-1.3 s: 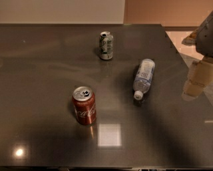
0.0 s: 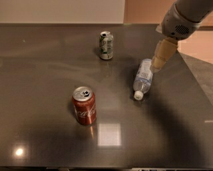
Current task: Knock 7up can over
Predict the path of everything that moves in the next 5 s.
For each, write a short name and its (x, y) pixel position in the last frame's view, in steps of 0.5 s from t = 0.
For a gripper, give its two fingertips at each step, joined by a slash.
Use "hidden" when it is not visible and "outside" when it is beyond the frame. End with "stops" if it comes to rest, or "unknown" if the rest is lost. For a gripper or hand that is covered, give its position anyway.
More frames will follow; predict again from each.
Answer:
green and white 7up can: (106, 45) (106, 45) (106, 45) (106, 45) (106, 45) (106, 45) (106, 45) (107, 45) (109, 43) (111, 47) (113, 51)
robot gripper: (154, 70)/(154, 57) (138, 60)/(139, 49) (126, 55)/(128, 45) (115, 52)/(117, 43) (104, 50)/(107, 41) (100, 51)/(103, 42) (99, 50)/(102, 44) (101, 47)/(103, 42) (104, 45)/(105, 40) (106, 49)/(107, 44) (108, 54)/(109, 48)

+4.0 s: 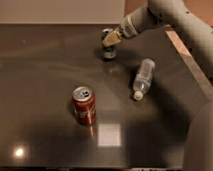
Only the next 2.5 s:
green and white 7up can: (109, 43) (111, 47) (113, 51) (114, 56) (114, 59) (108, 65)
robot gripper: (104, 45)/(105, 40) (106, 49)/(107, 44) (108, 54)/(109, 48) (110, 59)/(111, 53) (112, 64)/(112, 58) (112, 71)/(113, 62)

